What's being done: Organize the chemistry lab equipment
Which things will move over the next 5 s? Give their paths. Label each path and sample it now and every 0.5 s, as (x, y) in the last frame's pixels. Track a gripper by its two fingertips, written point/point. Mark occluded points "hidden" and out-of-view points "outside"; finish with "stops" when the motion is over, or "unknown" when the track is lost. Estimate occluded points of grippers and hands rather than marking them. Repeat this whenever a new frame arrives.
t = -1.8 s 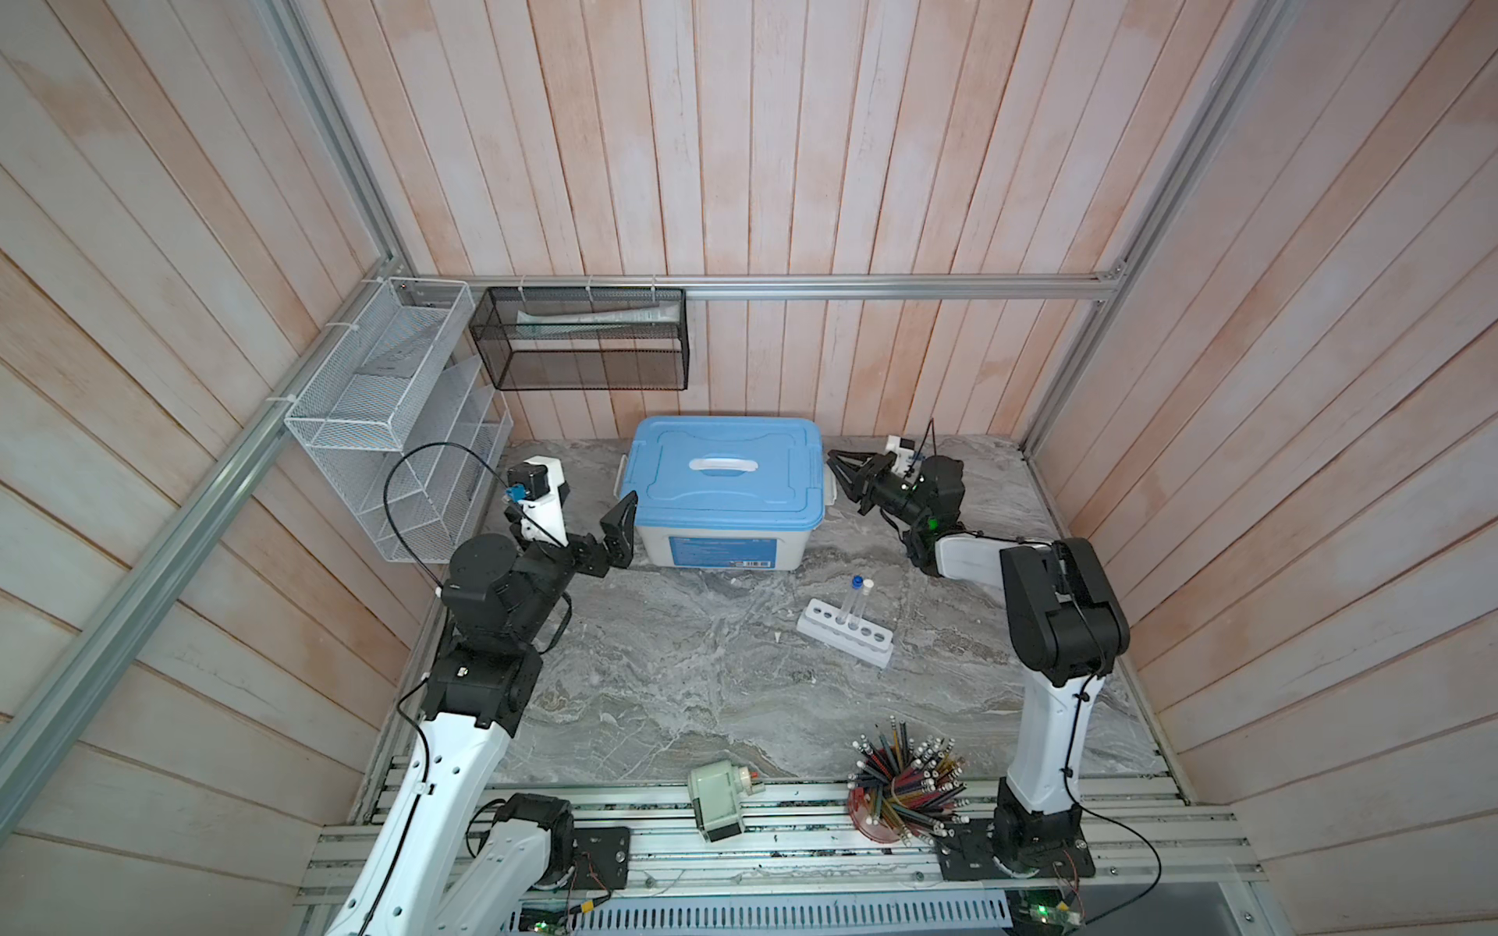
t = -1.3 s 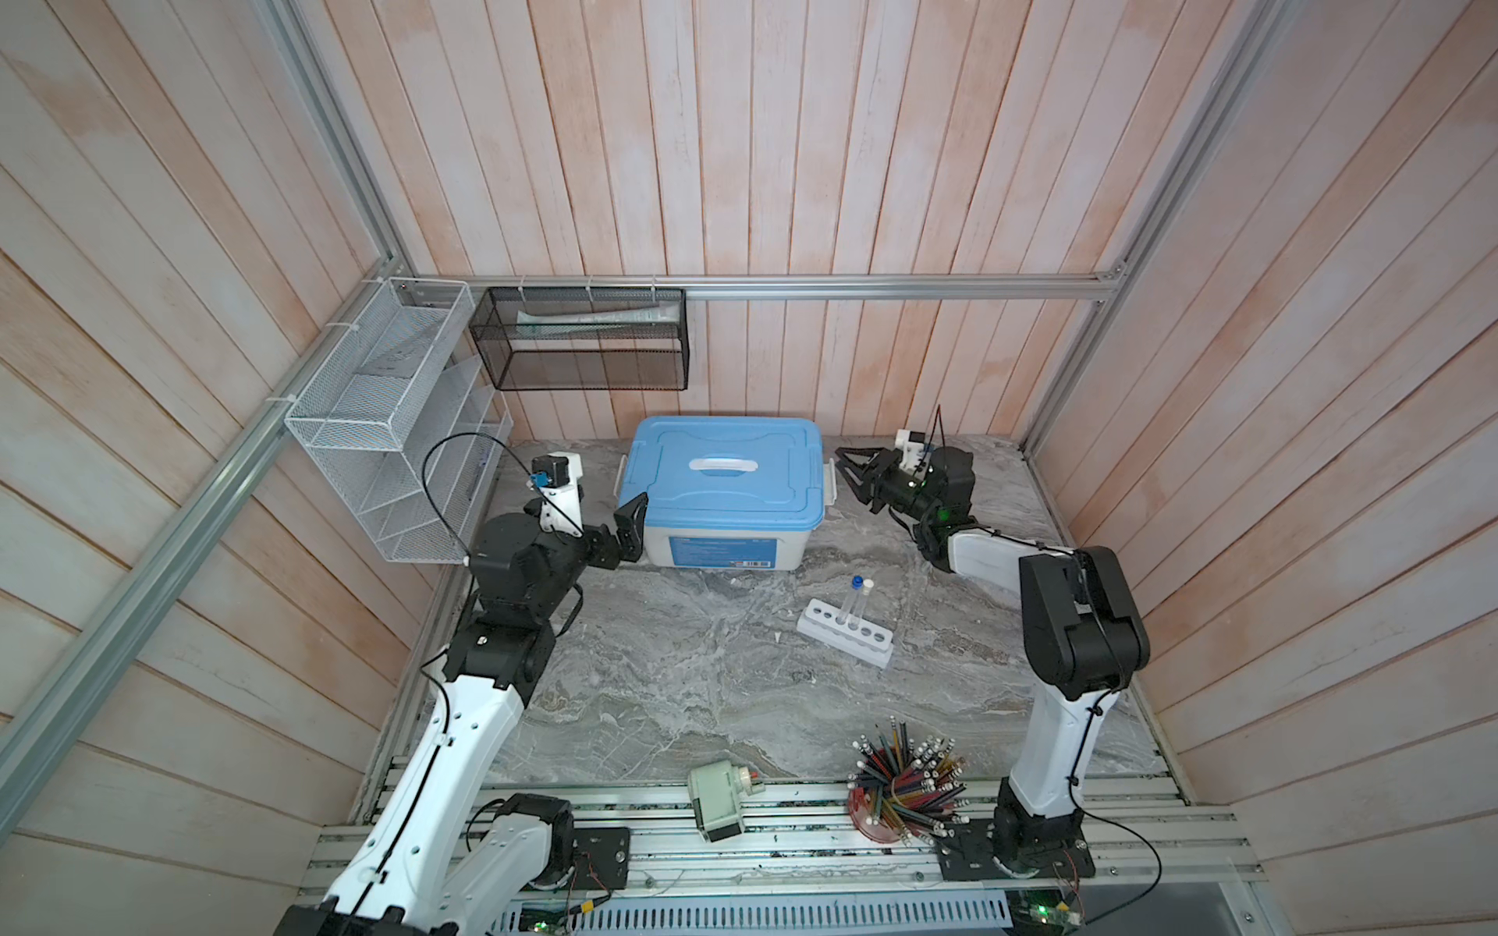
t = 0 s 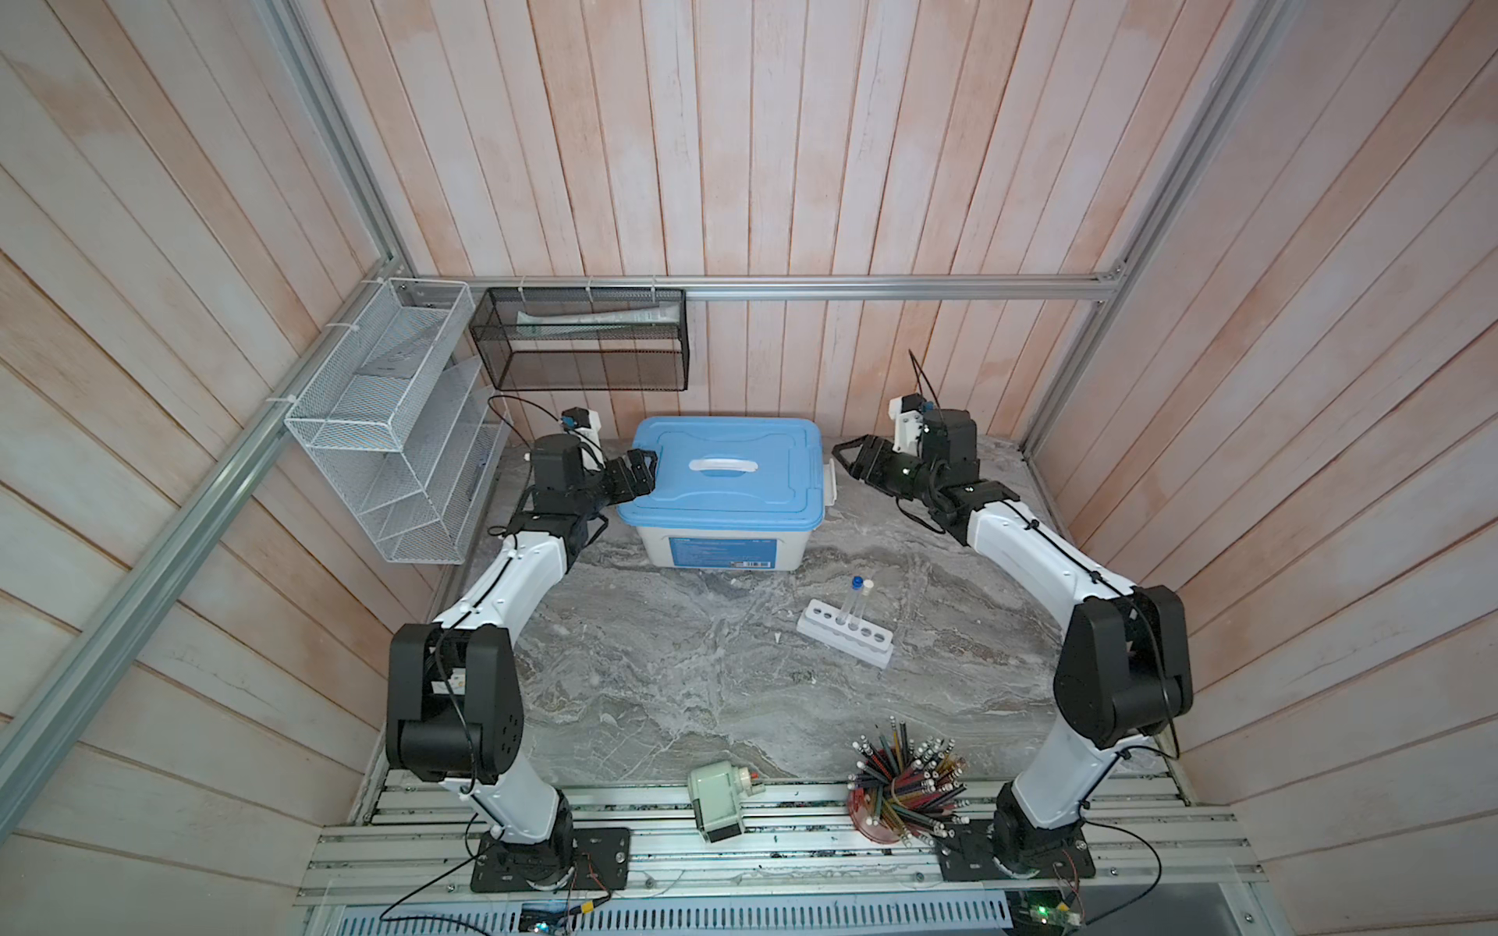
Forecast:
robot's left gripper: (608, 467)/(654, 456) (612, 468)/(658, 457) (617, 468)/(661, 457) (628, 463)/(672, 454) (637, 460)/(681, 452) (626, 448)/(675, 443) (677, 439)/(731, 450) (688, 459)/(740, 471) (687, 464)/(739, 476) stops
robot's right gripper: (835, 449)/(854, 460) (830, 462)/(852, 474) (818, 465)/(839, 476) (817, 465)/(838, 476) (816, 465)/(838, 476) (816, 465)/(839, 476) (824, 468)/(854, 480) (826, 468)/(856, 479) (817, 473)/(847, 485) (809, 474)/(836, 487) (808, 473)/(831, 486)

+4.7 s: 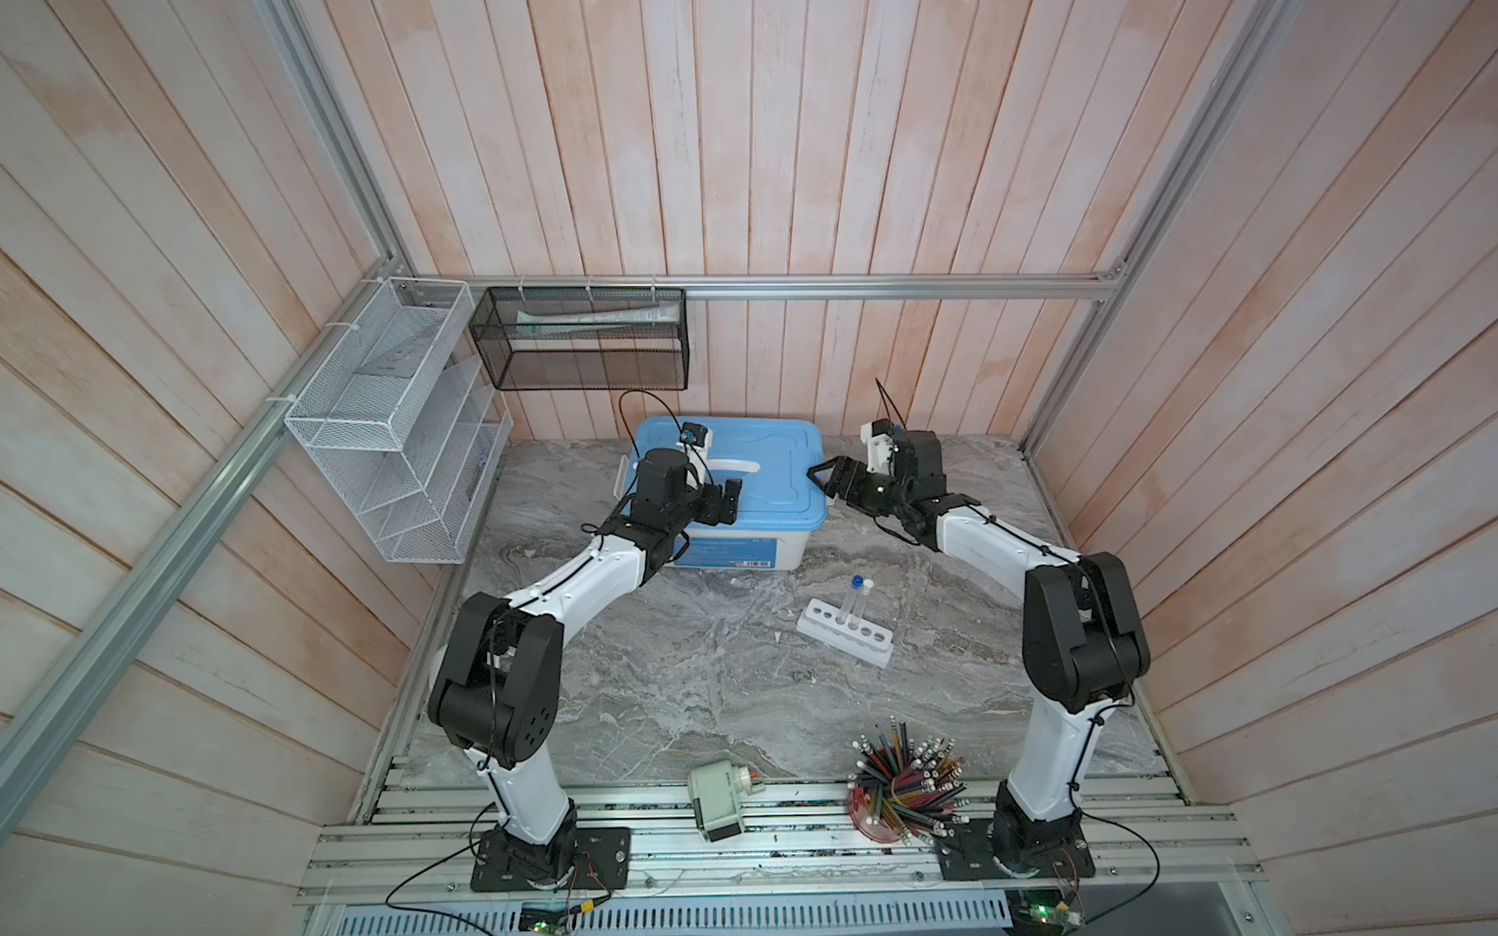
robot's left gripper: (689, 471)/(740, 483) (693, 473)/(744, 485) (693, 473)/(744, 485) (693, 473)/(744, 486) (693, 473)/(744, 486) (694, 473)/(744, 486) (694, 473)/(744, 486) (694, 473)/(744, 486) (693, 473)/(744, 486) (644, 451)/(699, 456) (588, 471)/(642, 464)

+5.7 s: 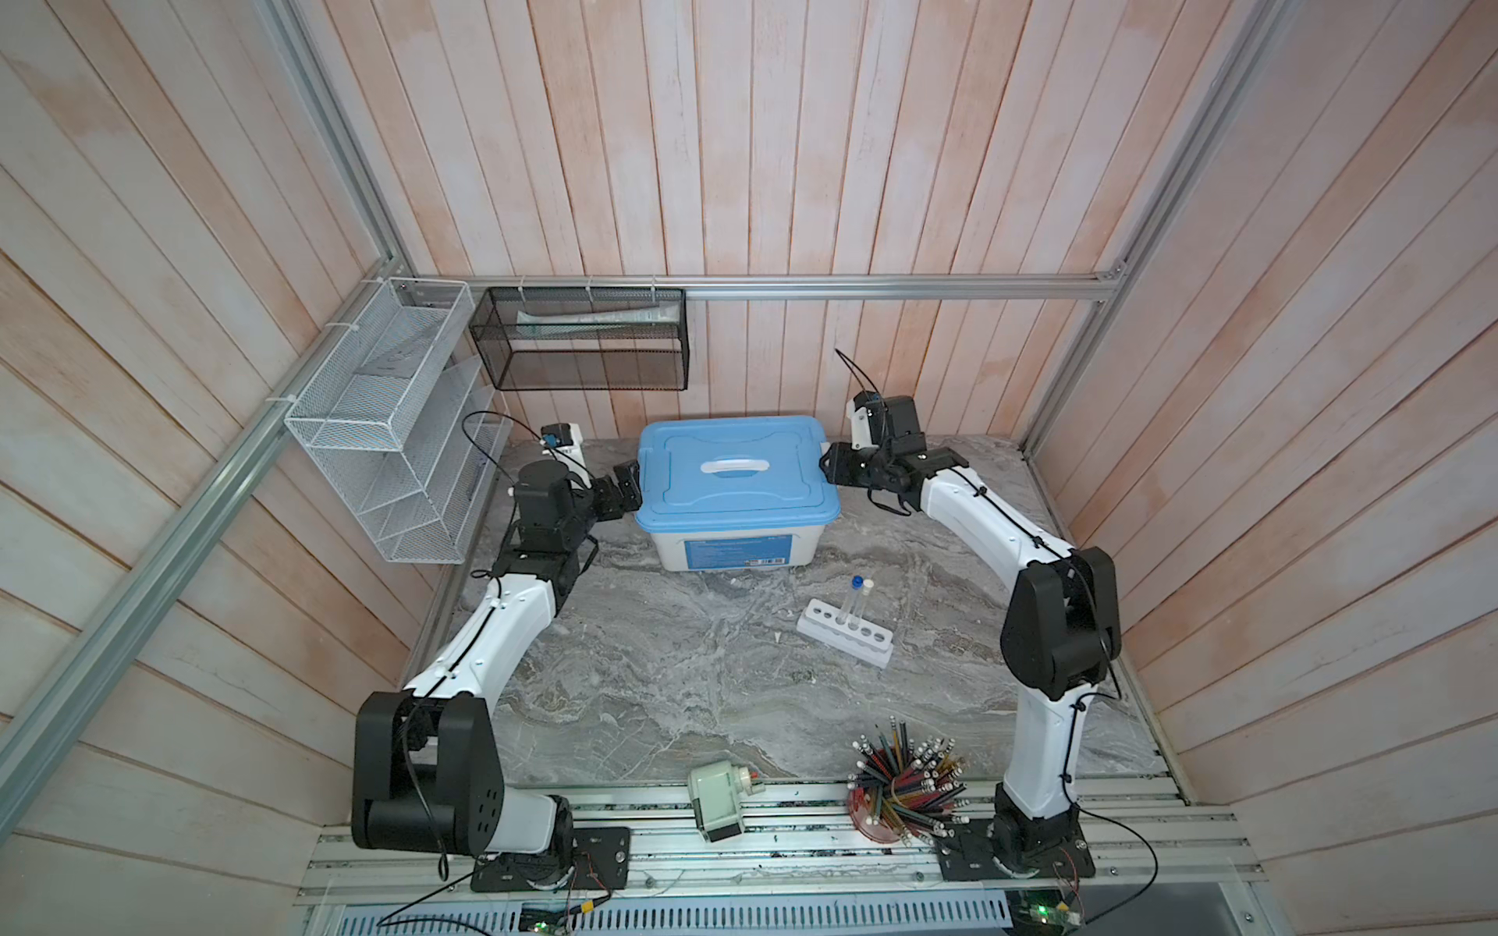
robot's left gripper: (583, 473)/(636, 464) (578, 483)/(630, 472) (577, 488)/(628, 476) (577, 487)/(628, 476) (577, 487)/(628, 476) (617, 477)/(668, 472) (671, 470)/(720, 470) stops

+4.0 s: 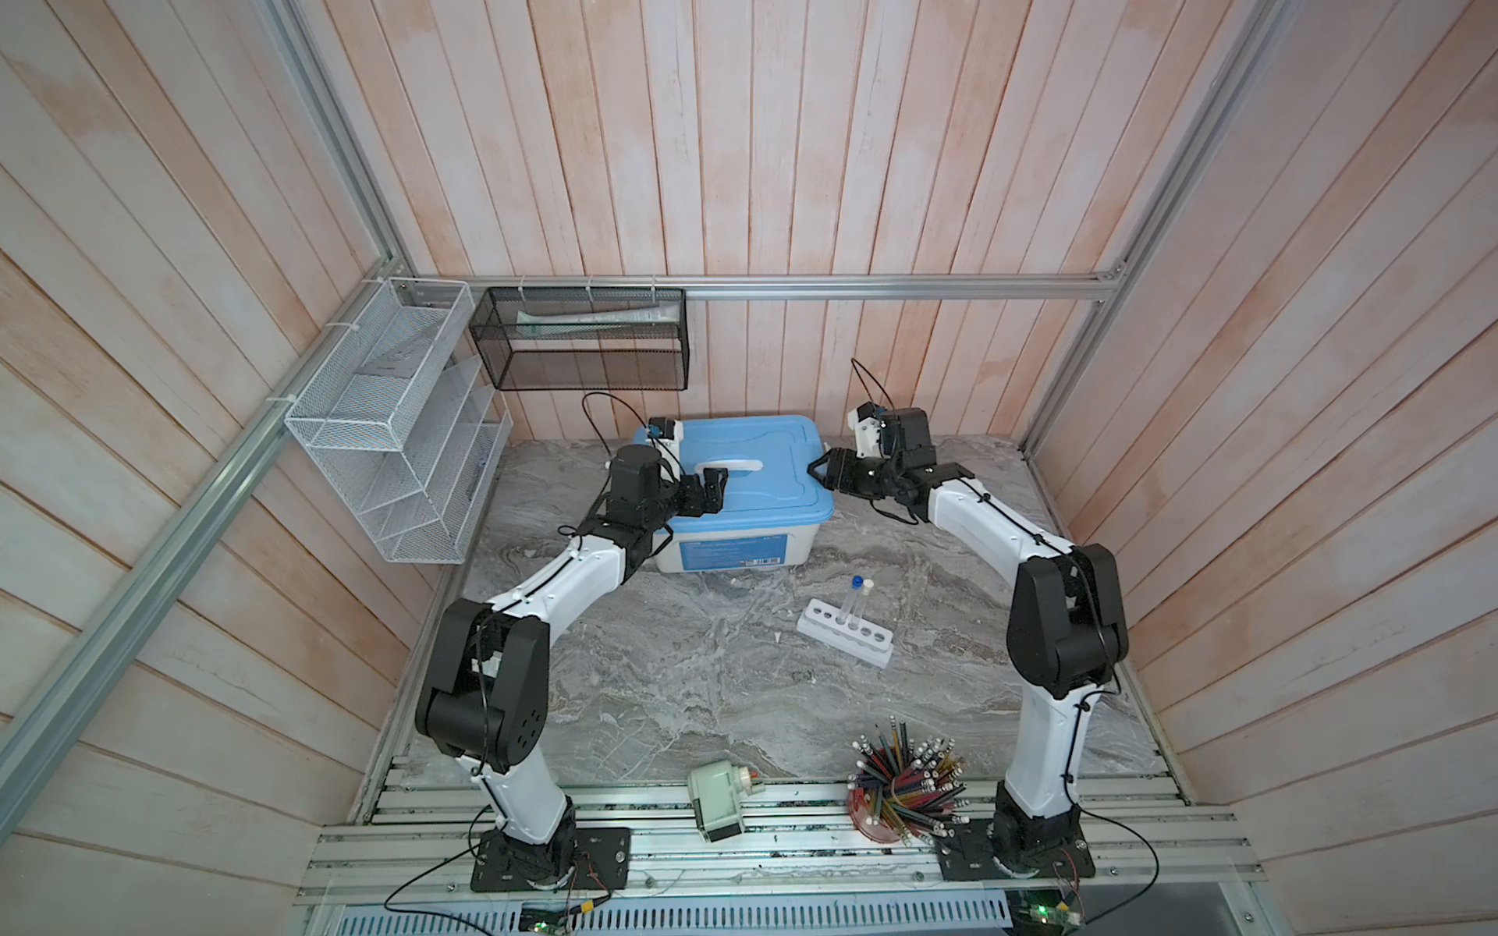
robot's left gripper: (676, 471)/(725, 472) (677, 468)/(725, 470) (676, 469)/(725, 471) (661, 456)/(712, 457) (561, 481)/(606, 462) (579, 495)/(613, 473) (595, 491)/(623, 468) (618, 491)/(645, 469) stops
robot's right gripper: (808, 468)/(830, 475) (812, 465)/(829, 468) (812, 461)/(824, 462) (812, 447)/(832, 449) (756, 432)/(780, 428) (685, 470)/(706, 462) (685, 483)/(705, 475) stops

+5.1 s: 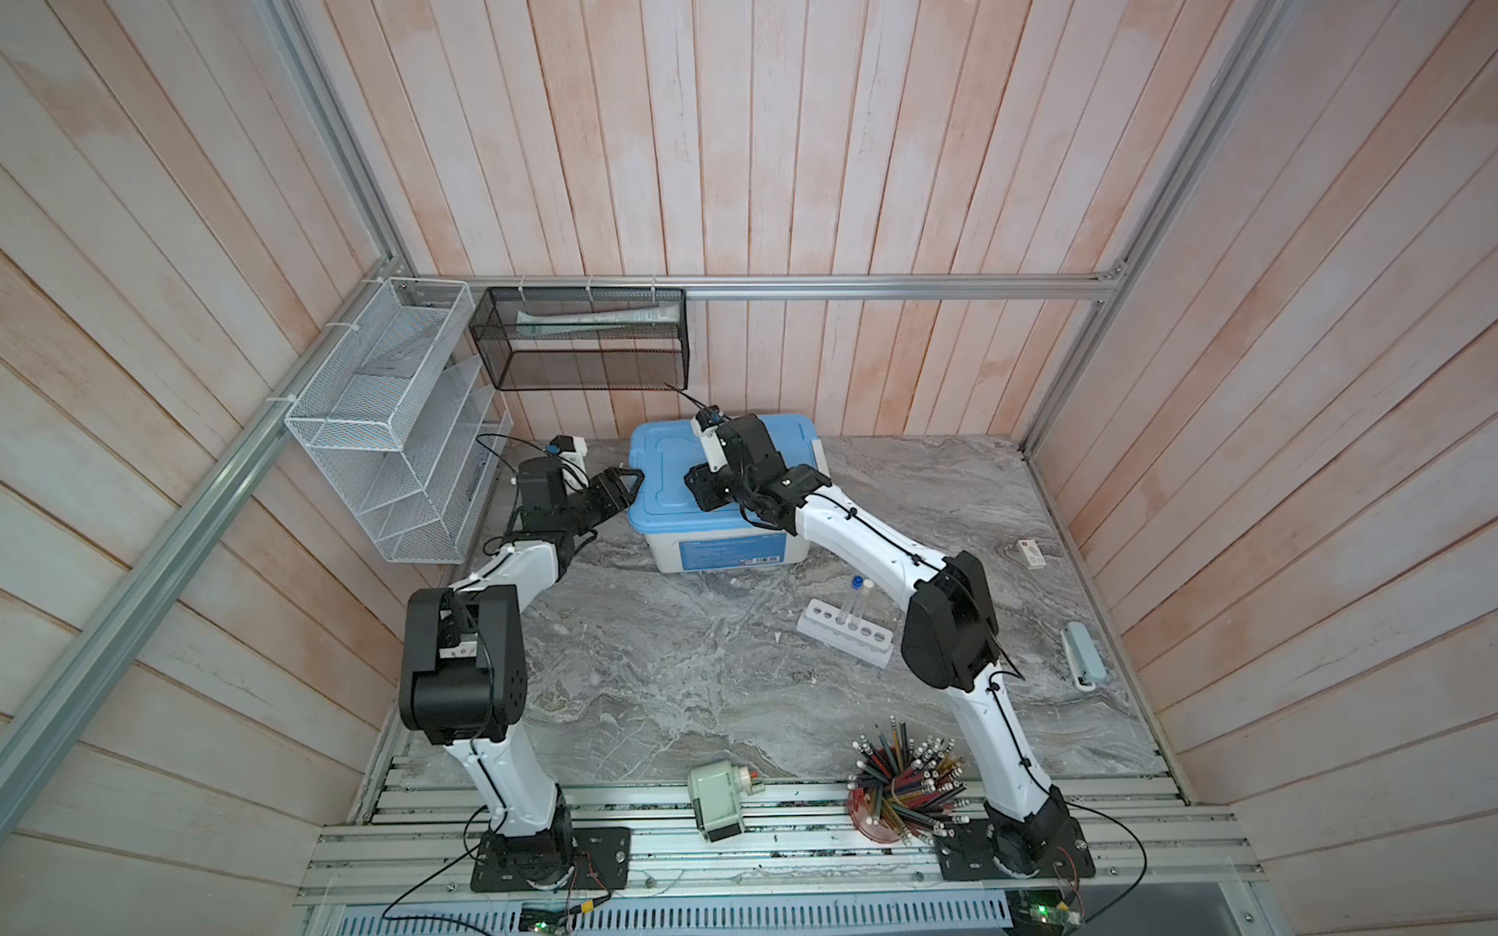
robot's left gripper: (623, 487)/(644, 474) (644, 464)/(670, 457) (641, 456)/(672, 451) (586, 466)/(624, 457) (521, 505)/(575, 485) (507, 538)/(565, 517) (520, 552)/(578, 537) (535, 553)/(594, 545) (544, 572)/(601, 566) stops
robot's right gripper: (683, 482)/(703, 474) (680, 481)/(699, 474) (678, 481)/(697, 474) (683, 481)/(702, 475) (735, 453)/(766, 446) (860, 465)/(908, 463) (946, 530)/(1009, 541) (979, 573)/(1040, 593) (973, 571)/(1032, 586) stops

